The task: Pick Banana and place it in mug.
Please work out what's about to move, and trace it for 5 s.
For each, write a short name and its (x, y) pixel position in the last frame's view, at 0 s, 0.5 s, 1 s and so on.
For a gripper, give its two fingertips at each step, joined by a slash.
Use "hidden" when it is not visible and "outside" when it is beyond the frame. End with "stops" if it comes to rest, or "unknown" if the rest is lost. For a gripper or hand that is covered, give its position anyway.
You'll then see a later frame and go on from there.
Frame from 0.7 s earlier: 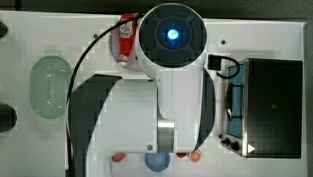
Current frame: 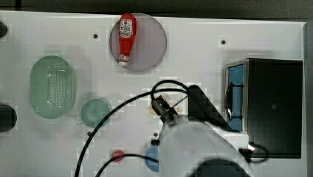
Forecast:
peeled yellow banana: (161, 106) (161, 106) (161, 106) hidden hidden hidden hidden hidden hidden (89, 110) hidden
gripper: (187, 137)/(164, 108) (179, 115)/(161, 98) (173, 111)/(155, 100) (172, 116)/(155, 107) (163, 112)/(152, 106) (163, 110)/(155, 106) (167, 111)/(158, 106) (172, 112)/(160, 105) (119, 122)/(107, 114) (78, 122)/(69, 115) (94, 123)/(85, 113)

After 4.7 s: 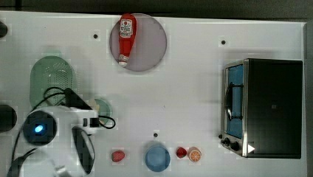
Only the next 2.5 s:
peeled yellow banana: (89, 110) hidden hidden hidden hidden (100, 116)
gripper: (85, 121)/(77, 113) (105, 125)/(93, 109) (104, 115)/(90, 97) (118, 111)/(101, 86) (193, 107)/(177, 72) (202, 112)/(186, 78)

